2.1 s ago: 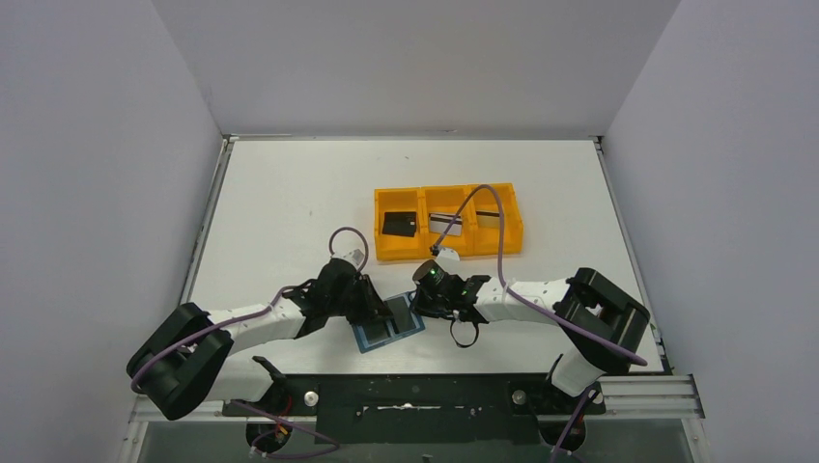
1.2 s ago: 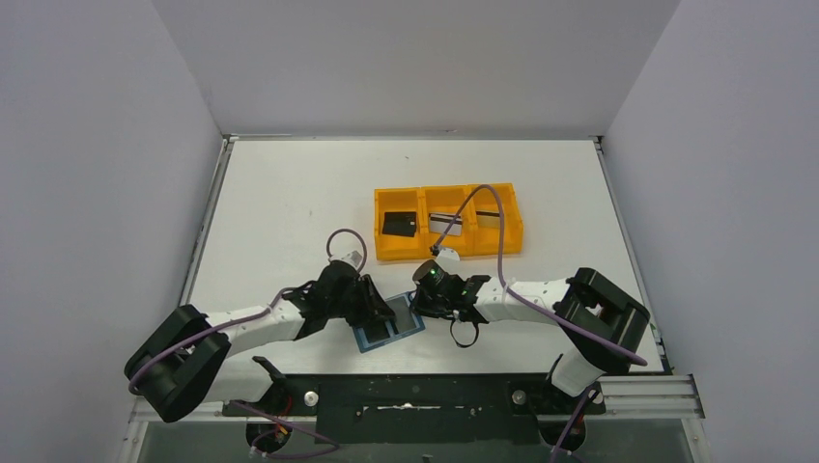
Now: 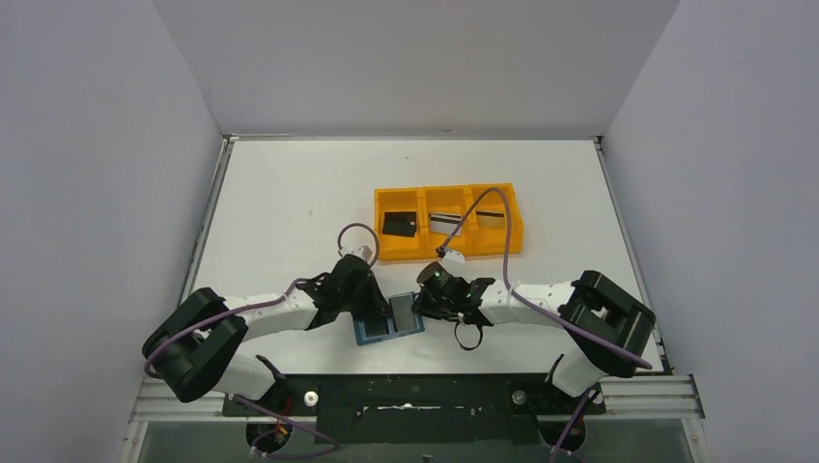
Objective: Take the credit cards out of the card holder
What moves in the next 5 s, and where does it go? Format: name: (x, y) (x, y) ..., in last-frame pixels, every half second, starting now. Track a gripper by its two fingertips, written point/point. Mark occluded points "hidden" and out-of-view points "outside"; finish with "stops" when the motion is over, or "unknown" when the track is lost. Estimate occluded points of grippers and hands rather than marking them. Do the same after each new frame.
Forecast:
robot's right gripper: (413, 310)/(413, 310) (422, 315)/(423, 315) (414, 315)/(415, 315) (416, 314)/(417, 315) (419, 316)/(420, 316) (420, 318)/(422, 318) (421, 318)/(421, 318) (417, 315)/(418, 316) (412, 315)/(413, 315) (406, 314)/(409, 315) (395, 316)/(397, 316)

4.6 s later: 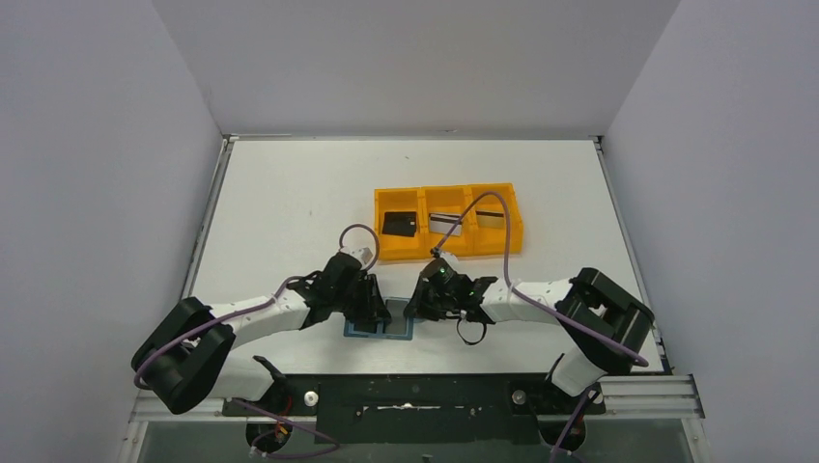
black credit card: (395, 317) (393, 318) (390, 318) (388, 318) (387, 318) (385, 317) (384, 317) (385, 317) (382, 317) stops
robot's left gripper: (383, 318)/(389, 317) (383, 318)/(389, 317) (383, 317)/(383, 317) (379, 321)/(381, 320) (379, 322)/(380, 322) (377, 320)/(377, 320) (376, 321)/(376, 321) (376, 322)/(377, 322) (377, 324)/(377, 324) (369, 326)/(369, 326) (368, 324)/(368, 324)

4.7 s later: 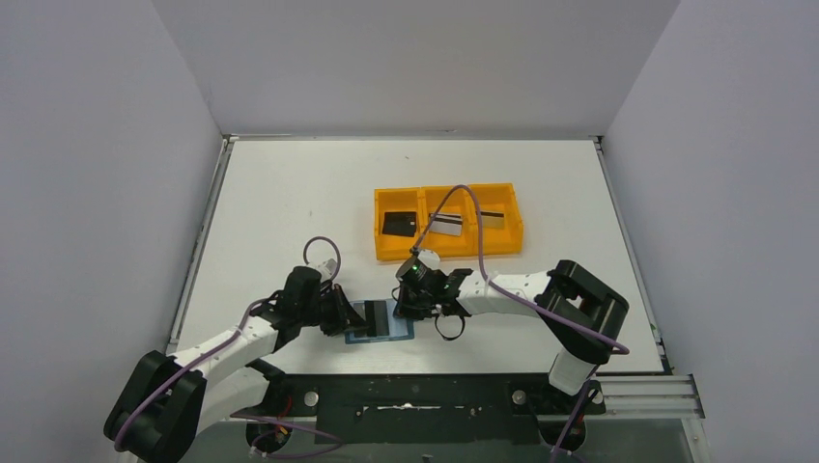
black credit card: (376, 317) (376, 317) (376, 316) (369, 306) (359, 294) (342, 287) (347, 284) (364, 281) (378, 276) stops
robot's left gripper: (367, 325)/(367, 325) (368, 324)/(368, 324) (370, 322)/(371, 321) (369, 319)/(369, 319) (358, 297)/(358, 297) (336, 290)/(336, 290) (344, 289)/(344, 289) (359, 284)/(359, 284) (376, 281)/(376, 281) stops
robot's right gripper: (395, 315)/(396, 315) (386, 308)/(391, 309) (379, 316)/(384, 317) (383, 315)/(386, 315) (392, 295)/(396, 295) (370, 305)/(374, 305) (391, 315)/(394, 315) (396, 275)/(410, 276) (389, 266)/(403, 267) (383, 271)/(385, 271) (385, 275)/(385, 275)

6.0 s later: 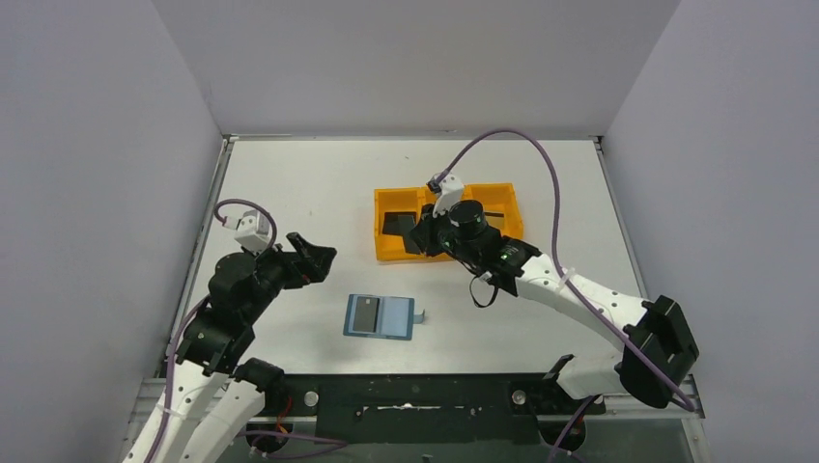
robot's left gripper: (305, 252)/(334, 248) (281, 259)/(315, 254) (277, 261)/(311, 254) (271, 262)/(305, 254) (271, 262)/(305, 254) (273, 262)/(307, 254) (275, 263)/(309, 255) (287, 265)/(321, 259) (326, 284)/(343, 277) (346, 301)/(355, 296) (349, 308)/(356, 305)
robot's right gripper: (408, 234)/(408, 234) (399, 229)/(399, 229) (398, 223)/(398, 223) (397, 221)/(397, 221) (397, 231)/(398, 222) (396, 223)/(406, 204) (387, 263)/(408, 264) (394, 281)/(427, 290) (382, 292)/(406, 299) (367, 310)/(378, 313) (371, 312)/(378, 315)

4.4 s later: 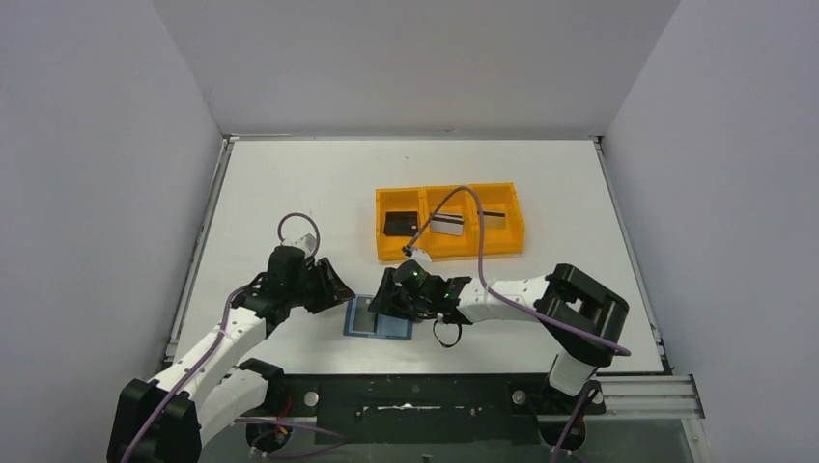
robot's left gripper: (344, 299)/(353, 294) (348, 306)/(356, 302) (357, 314)/(362, 312) (361, 316)/(365, 314) (358, 317)/(362, 316) (356, 314)/(361, 312) (359, 316)/(360, 315) (358, 315)/(359, 315) (356, 313)/(361, 311) (373, 310)/(377, 309) (363, 313)/(365, 313)
robot's right gripper: (370, 309)/(383, 312) (370, 313)/(378, 316) (373, 312)/(378, 314) (373, 313)/(377, 314) (375, 313)/(375, 313) (376, 312)/(376, 312) (376, 310)/(378, 311) (380, 308)/(380, 308) (385, 311)/(385, 311) stops

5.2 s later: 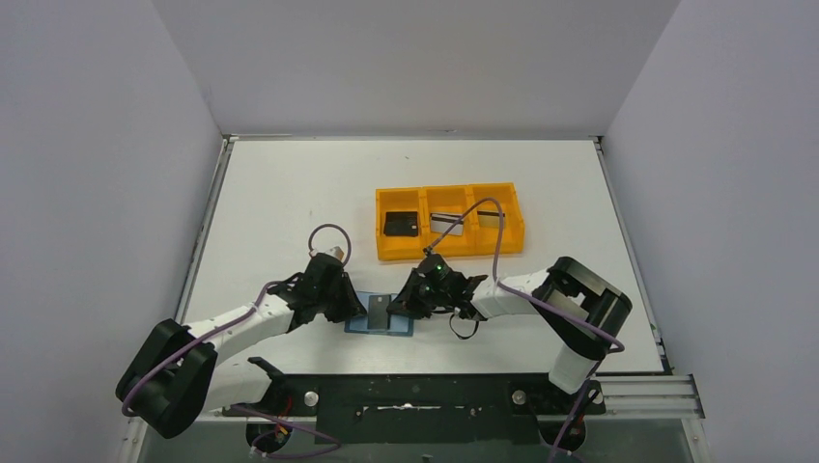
dark credit card with chip: (379, 312) (379, 313) (380, 313) (383, 313) (390, 312) (391, 312) (391, 311) (392, 311) (394, 311) stops
robot's left gripper: (363, 313)/(365, 313) (373, 298)/(379, 297) (378, 312)/(381, 311) (376, 311)/(378, 310) (375, 311)/(377, 310) (376, 311)/(377, 311) (371, 312)/(377, 310) (384, 314)/(389, 313) (385, 320)/(386, 320) (378, 316)/(380, 315) (357, 294)/(366, 291)

